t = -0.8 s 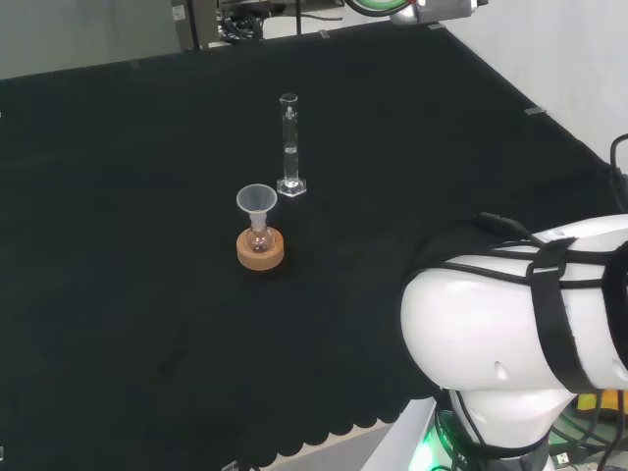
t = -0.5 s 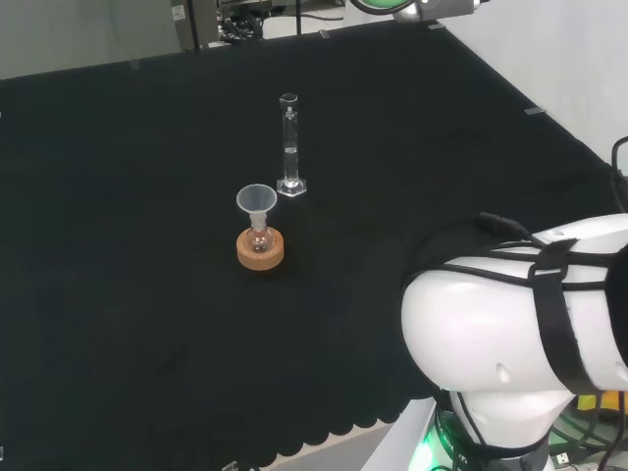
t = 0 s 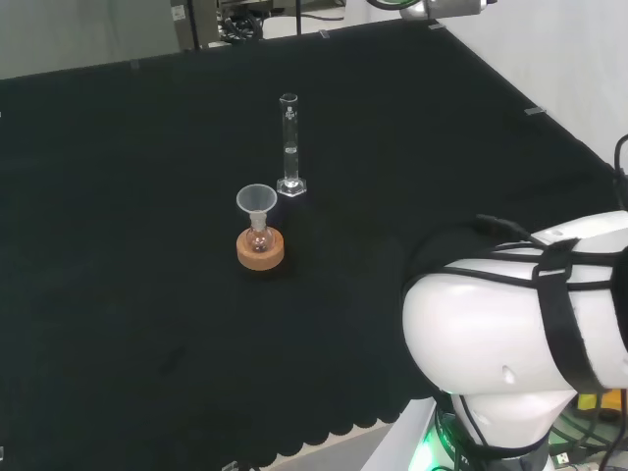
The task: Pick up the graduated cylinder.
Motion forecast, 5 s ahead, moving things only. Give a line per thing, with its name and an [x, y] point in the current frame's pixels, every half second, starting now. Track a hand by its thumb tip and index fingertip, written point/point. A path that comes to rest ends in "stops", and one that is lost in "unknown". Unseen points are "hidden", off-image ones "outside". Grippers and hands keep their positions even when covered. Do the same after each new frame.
robot hand: outside outside outside [326, 34]/[337, 1] [325, 49]/[332, 16] [324, 65]/[328, 30] [315, 75]/[321, 40] [316, 104]/[324, 73] [315, 132]/[323, 101] [308, 142]/[313, 110] [302, 143]/[303, 108]

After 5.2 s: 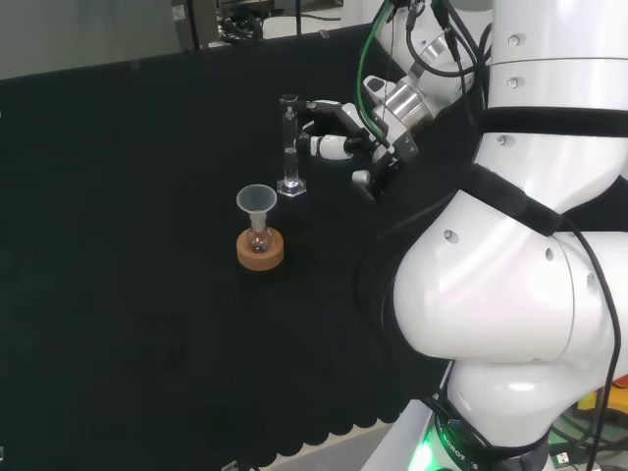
glass graduated cylinder: [290, 147] [290, 147] [290, 147] [290, 147] [290, 147] [290, 147] [293, 145] [297, 142] [301, 139] [307, 131] [314, 133]
robot hand: [299, 143]/[299, 107] [291, 147]/[290, 109] [284, 151]/[282, 115] [278, 154]/[276, 119] [278, 155]/[277, 122] [281, 152]/[278, 125] [284, 149]/[280, 124] [288, 146]/[284, 122] [292, 144]/[287, 120] [298, 136]/[290, 117] [305, 139]/[294, 122]

